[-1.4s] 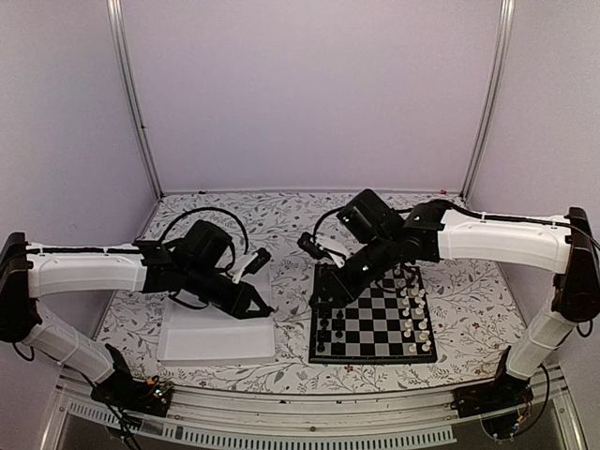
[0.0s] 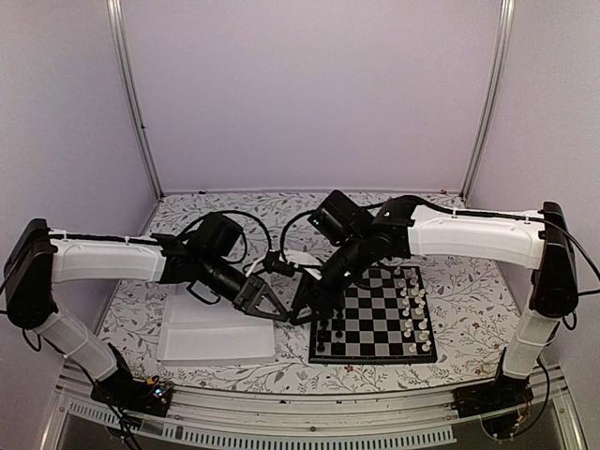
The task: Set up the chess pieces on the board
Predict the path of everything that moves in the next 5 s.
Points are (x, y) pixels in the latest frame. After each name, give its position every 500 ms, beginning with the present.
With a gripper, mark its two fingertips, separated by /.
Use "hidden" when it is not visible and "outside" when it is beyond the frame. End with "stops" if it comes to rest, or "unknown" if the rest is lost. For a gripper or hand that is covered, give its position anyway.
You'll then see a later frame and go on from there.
black chess pawn: (291, 319) (291, 318) (292, 318) (293, 318) (293, 319) (295, 300) (290, 267) (290, 266) (291, 269) (292, 270) (317, 284)
robot's left gripper: (286, 317)/(287, 317) (291, 315)/(292, 315) (291, 315)/(291, 315) (291, 315)/(292, 315) (289, 316)/(291, 315) (269, 282)/(272, 284) (273, 258)/(277, 264) (284, 264)/(286, 269) (288, 266)/(289, 268) (291, 267)/(292, 270) (297, 263)/(297, 264)
robot's right gripper: (292, 323)/(294, 308) (289, 318)/(292, 304) (292, 321)/(294, 305) (292, 320)/(294, 308) (296, 318)/(297, 314) (300, 292)/(301, 289) (295, 266)/(297, 265) (294, 266)/(295, 266) (295, 269)/(296, 269) (295, 270)/(297, 270) (306, 263)/(312, 261)

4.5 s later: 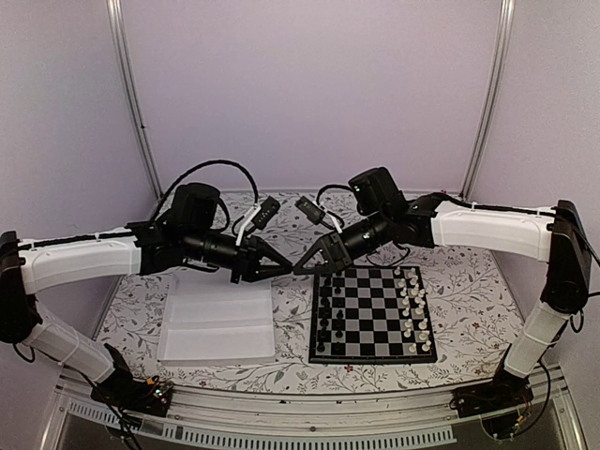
black chess pawn: (292, 270) (318, 285) (344, 300) (364, 308) (355, 284) (338, 271) (338, 276) (337, 280) stops
robot's left gripper: (291, 267)/(292, 270) (298, 262)/(298, 263) (350, 276)/(351, 278) (364, 310)/(365, 312) (358, 275)/(359, 276) (339, 263)/(340, 263) (339, 267)/(340, 268) (336, 273)/(338, 274) (338, 275)/(339, 276) stops
robot's right gripper: (295, 270)/(297, 270) (309, 259)/(315, 257) (382, 215)/(407, 213) (394, 230)/(422, 226) (395, 238)/(422, 234) (397, 243)/(424, 239) (398, 246)/(425, 241) stops

